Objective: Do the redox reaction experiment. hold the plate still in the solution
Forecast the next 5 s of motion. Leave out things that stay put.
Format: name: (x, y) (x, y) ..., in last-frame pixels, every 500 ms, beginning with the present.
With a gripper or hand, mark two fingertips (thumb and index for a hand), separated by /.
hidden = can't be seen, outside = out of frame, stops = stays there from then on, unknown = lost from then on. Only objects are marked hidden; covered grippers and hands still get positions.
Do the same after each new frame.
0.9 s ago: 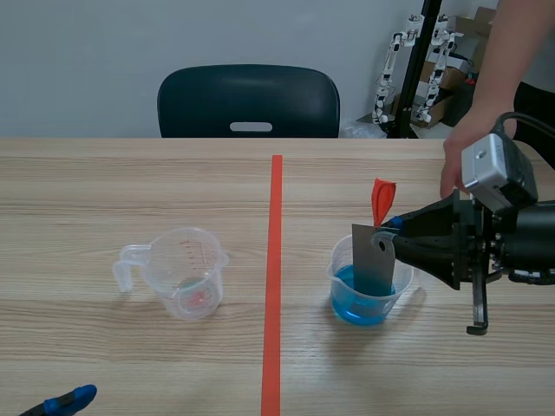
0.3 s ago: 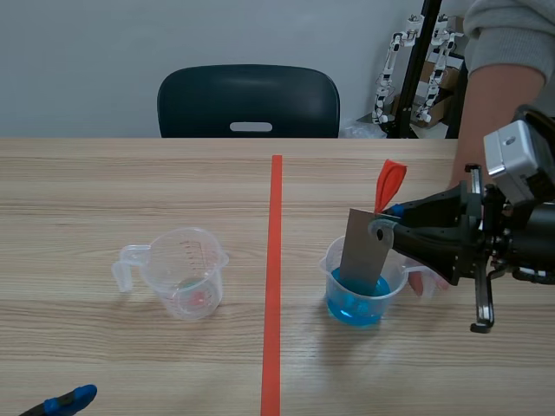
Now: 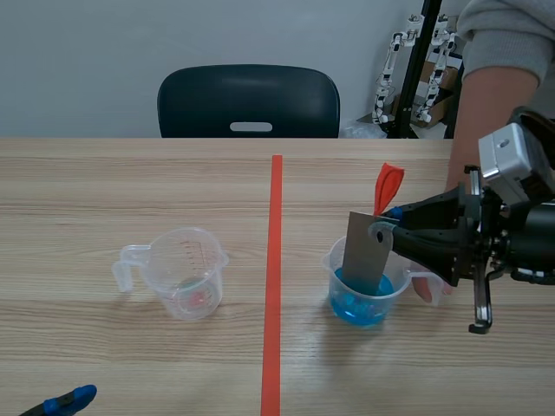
metal plate with red tab: (368, 244) (371, 248) (372, 250) stops
human hand: (428, 301)/(448, 292) (423, 298)/(443, 288) (450, 247)/(464, 240) (499, 163)/(502, 163) (547, 79)/(540, 85) outside outside outside outside outside outside
robot's right gripper: (380, 222)/(381, 221) (382, 227)/(382, 226) (382, 228)/(382, 227) (382, 228)/(382, 227) (382, 229)/(382, 228) (382, 244)/(382, 243) (383, 232)/(384, 231) stops

